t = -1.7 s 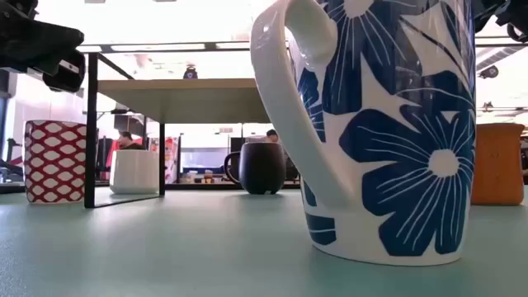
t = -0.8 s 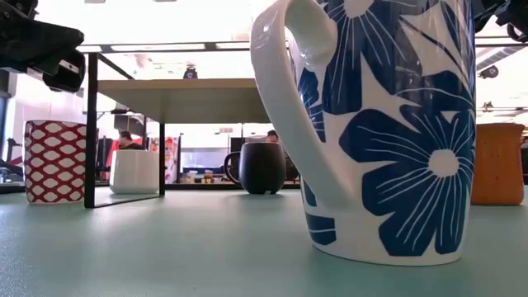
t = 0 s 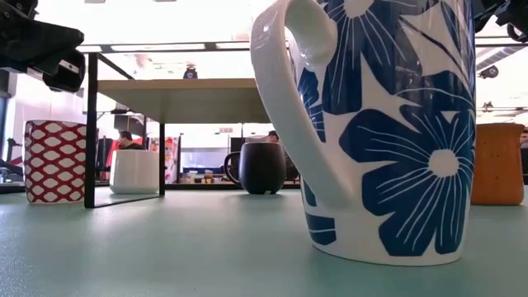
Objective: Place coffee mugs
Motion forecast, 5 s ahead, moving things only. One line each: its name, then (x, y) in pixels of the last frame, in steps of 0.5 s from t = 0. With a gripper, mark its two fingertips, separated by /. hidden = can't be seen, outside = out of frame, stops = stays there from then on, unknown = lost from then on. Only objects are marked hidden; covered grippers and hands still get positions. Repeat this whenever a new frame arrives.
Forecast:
robot's right gripper: outside outside outside outside outside outside (419, 40)/(420, 43) (424, 64)/(426, 67) (424, 53)/(425, 57) (421, 46)/(424, 49) (417, 33)/(421, 36)

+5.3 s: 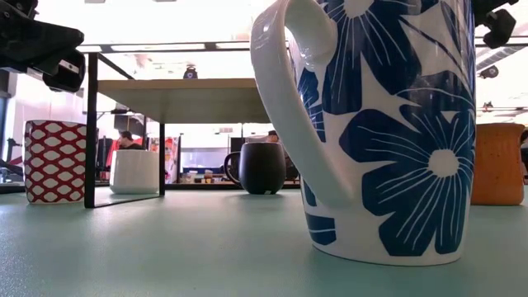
robot's right gripper: (417, 30)/(421, 33) (384, 28)/(388, 31) (376, 53)/(379, 54) (365, 80)/(369, 82) (358, 97)/(369, 102) (369, 133)/(379, 136) (373, 158)/(383, 159) (379, 163)/(379, 164) (379, 141)/(379, 141) (354, 90)/(354, 90) (342, 52)/(342, 52)

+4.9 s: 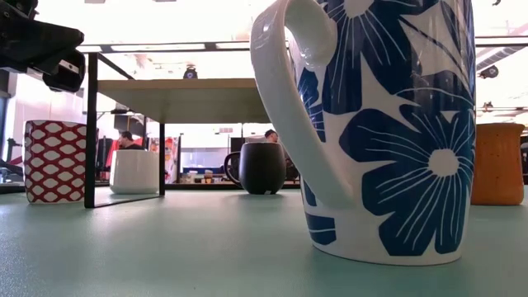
robot's right gripper: (344, 58)/(344, 58) (351, 40)/(351, 40) (353, 42)/(353, 43) (367, 54)/(367, 55) (375, 67)/(374, 67) (374, 70)/(374, 70) (379, 65)/(378, 65) (378, 65)/(377, 66) (378, 68)/(371, 71) (369, 37)/(363, 40) outside

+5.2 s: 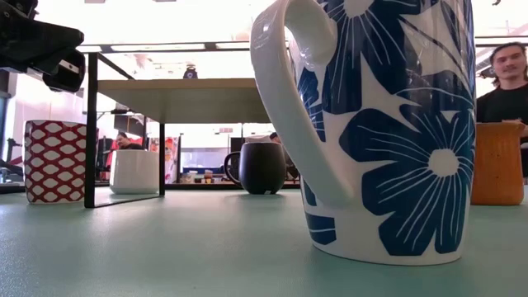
orange ceramic mug: (486, 164) (486, 164) (486, 164) (486, 164) (487, 164) (472, 164) (498, 150) (510, 147) (516, 147) (520, 143) (523, 136)
robot's right gripper: outside (487, 14)/(482, 22) outside/(514, 73) (519, 122)/(501, 126) (500, 144)/(486, 147) (494, 145)/(494, 145) (515, 110)/(514, 110) outside outside outside outside

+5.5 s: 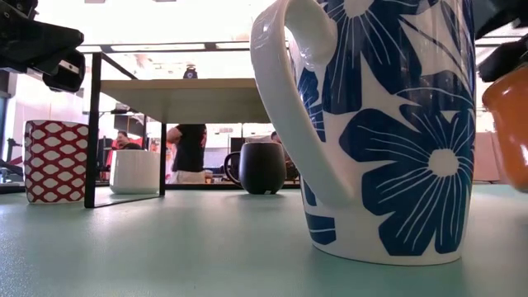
orange ceramic mug: (526, 129) (526, 85) (526, 76) (522, 54) (509, 21) (499, 0) hidden hidden hidden hidden hidden
robot's right gripper: outside outside outside outside outside outside (428, 18)/(428, 18) (424, 48)/(419, 48) (422, 52)/(415, 51) (429, 31)/(421, 31) (439, 30)/(430, 31)

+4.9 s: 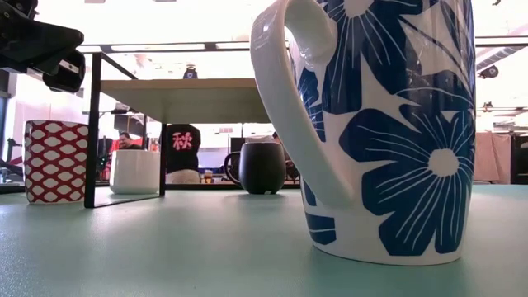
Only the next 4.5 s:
robot's right gripper: (439, 31)/(431, 31) outside/(431, 1) outside/(417, 3) (425, 3)/(423, 4) (433, 15)/(432, 15) (433, 21)/(431, 21) (428, 11)/(426, 11) (424, 20)/(423, 21) (428, 16)/(419, 19) outside

